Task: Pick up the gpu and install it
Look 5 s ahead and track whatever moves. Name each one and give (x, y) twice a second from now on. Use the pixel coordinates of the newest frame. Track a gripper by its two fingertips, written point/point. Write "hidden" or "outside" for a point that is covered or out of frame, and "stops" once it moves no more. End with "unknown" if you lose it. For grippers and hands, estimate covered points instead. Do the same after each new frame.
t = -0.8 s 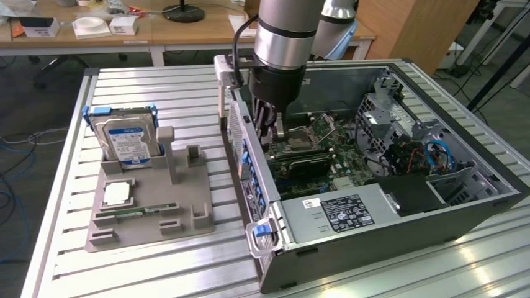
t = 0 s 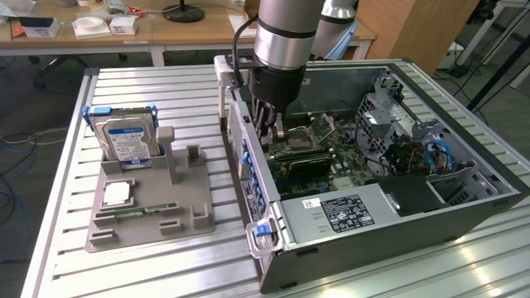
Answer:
gray plastic tool: (276, 132) (276, 132) (276, 131) (277, 131) (277, 131) (277, 131) (280, 131) (285, 131) (292, 131) (297, 131) (301, 130)
gripper: (260, 152)/(260, 152) (260, 152)/(260, 152) (260, 152)/(260, 152) (260, 150)/(261, 151) (261, 149)/(261, 149) (261, 151)/(262, 151) (263, 151)/(263, 151) (269, 150)/(269, 151) (275, 149)/(275, 150) (280, 149)/(280, 149) (284, 148)/(284, 149)

